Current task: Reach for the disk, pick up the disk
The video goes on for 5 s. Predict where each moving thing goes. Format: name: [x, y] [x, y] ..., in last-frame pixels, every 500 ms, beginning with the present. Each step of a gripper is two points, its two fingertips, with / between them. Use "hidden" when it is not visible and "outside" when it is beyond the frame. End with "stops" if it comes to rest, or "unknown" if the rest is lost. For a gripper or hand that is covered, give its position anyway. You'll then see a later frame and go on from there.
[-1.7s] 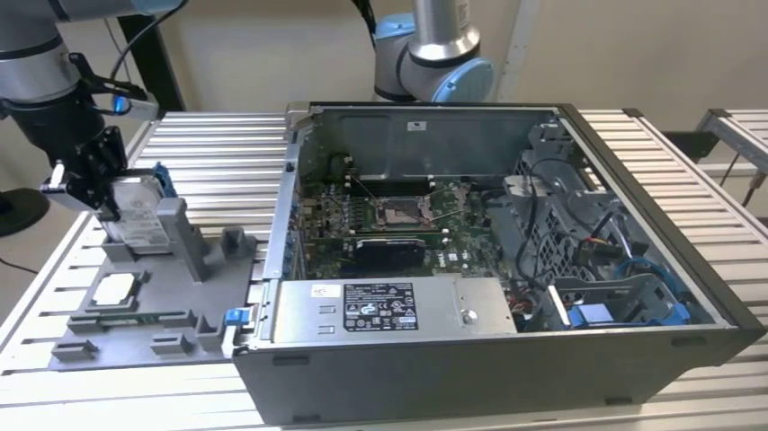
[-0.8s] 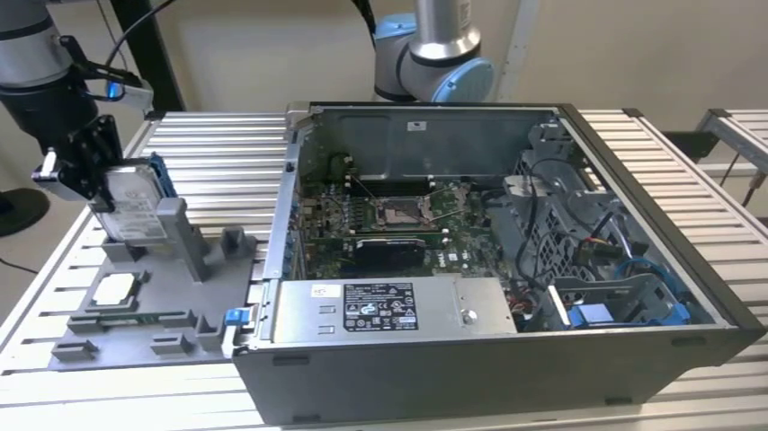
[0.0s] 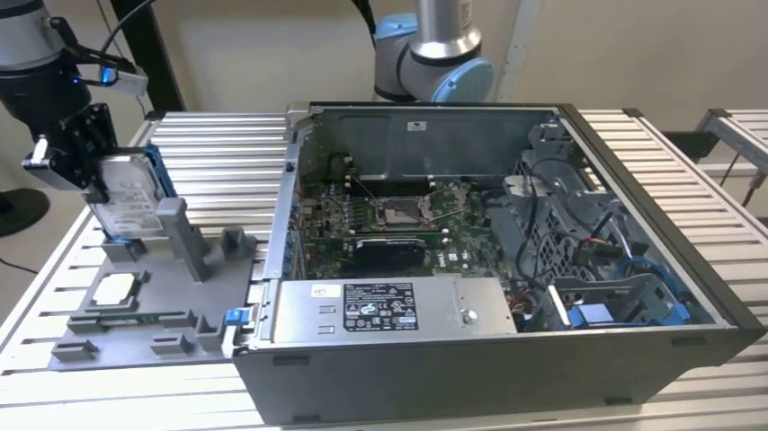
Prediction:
hard disk in blue caddy: [134, 196] [131, 190] [128, 185] [125, 179] [122, 173] [119, 167] [115, 160] [112, 153] [107, 146] [102, 138] [98, 128]
gripper: [107, 194]/[107, 194] [103, 188]/[103, 188] [99, 183]/[99, 183] [96, 177]/[96, 177] [92, 170]/[92, 170] [88, 164]/[88, 164] [84, 157]/[84, 157] [80, 150]/[80, 150] [76, 144]/[76, 144] [72, 136]/[72, 136] [66, 128]/[66, 128]

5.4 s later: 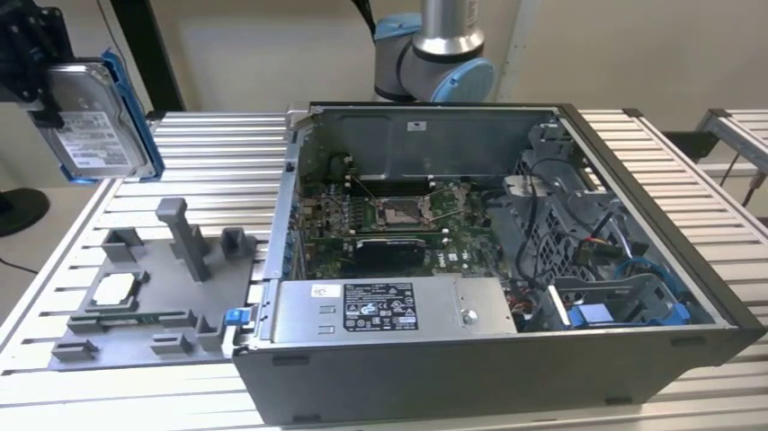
hard disk in blue caddy: [94, 121] [88, 111] [82, 100] [76, 90] [71, 80] [66, 71] [61, 61] [56, 51] [50, 40] stops
gripper: [62, 120]/[62, 120] [56, 110]/[56, 110] [49, 99]/[49, 99] [42, 88]/[42, 88] [37, 79]/[37, 79] [32, 70]/[32, 70] [25, 60]/[25, 60] [18, 48]/[18, 48] [11, 35]/[11, 35] stops

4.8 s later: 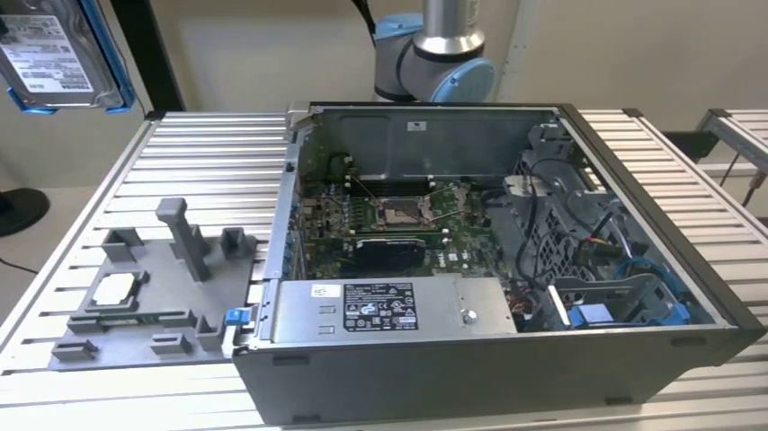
hard disk in blue caddy: [48, 35] [51, 35] [56, 35] [61, 35] [71, 35] [82, 35] [96, 35] [111, 35] [125, 35] [140, 35] [155, 35]
gripper: [8, 31]/[8, 31] [12, 31]/[12, 31] [15, 31]/[15, 31] [23, 31]/[23, 31] [35, 31]/[35, 31] [48, 30]/[48, 30] [62, 30]/[62, 30] [76, 30]/[76, 30] [92, 30]/[92, 30] [109, 30]/[109, 30] [126, 30]/[126, 30]

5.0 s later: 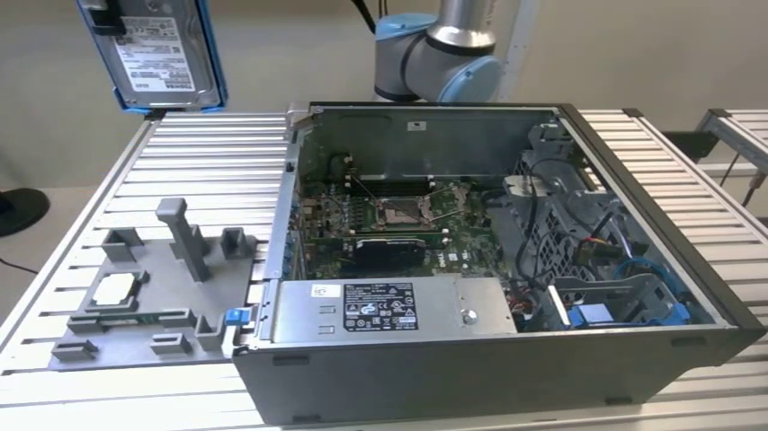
hard disk in blue caddy: [155, 35] [170, 35] [185, 35] [196, 35] [209, 35] [224, 35] [238, 35] [257, 35] [275, 35] [291, 35] [306, 35]
gripper: [126, 30]/[126, 30] [142, 30]/[142, 30] [158, 30]/[158, 30] [170, 30]/[170, 30] [181, 30]/[181, 30] [195, 30]/[195, 30] [212, 30]/[212, 30] [232, 30]/[232, 30] [252, 30]/[252, 30] [271, 30]/[271, 30] [288, 30]/[288, 30]

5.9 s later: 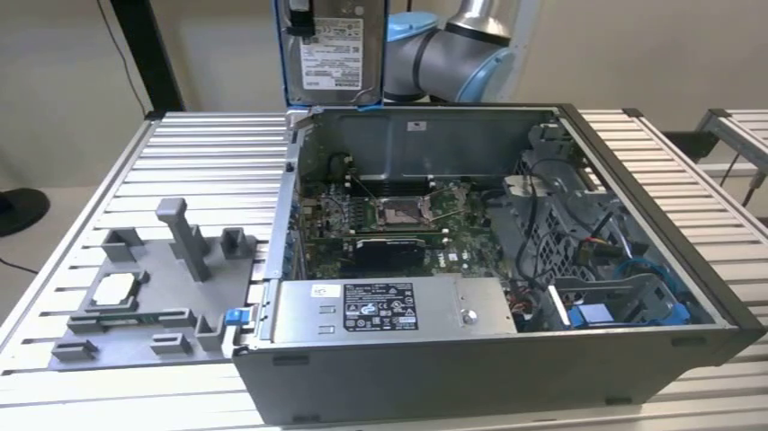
hard disk in blue caddy: [334, 35] [351, 35] [368, 35] [385, 36] [402, 36] [418, 36] [434, 36] [449, 36] [463, 36] [477, 36] [492, 36]
gripper: [318, 30]/[318, 30] [334, 30]/[334, 30] [350, 30]/[350, 30] [366, 30]/[366, 30] [382, 30]/[382, 30] [398, 30]/[398, 30] [413, 30]/[413, 30] [428, 30]/[428, 30] [443, 30]/[443, 30] [457, 30]/[457, 30] [472, 30]/[472, 30]

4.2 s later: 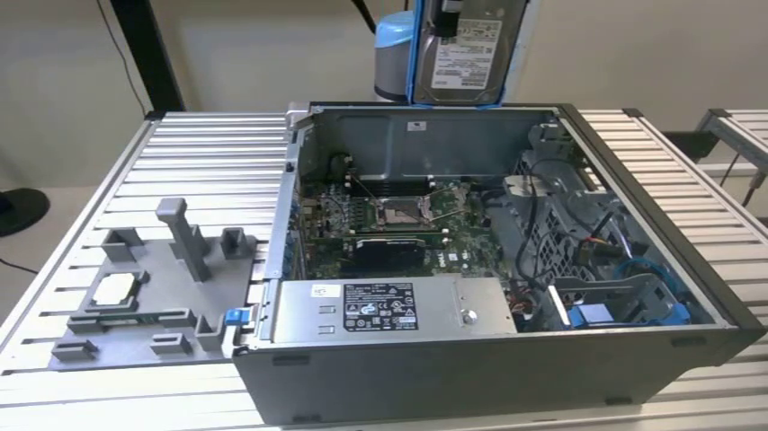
hard disk in blue caddy: [468, 36] [483, 36] [497, 36] [510, 36] [524, 36] [537, 36] [543, 36] [547, 36] stops
gripper: [448, 30]/[448, 30] [463, 30]/[463, 30] [477, 30]/[477, 30] [491, 30]/[491, 30] [505, 30]/[505, 30] [518, 30]/[518, 30] [528, 30]/[528, 30] stops

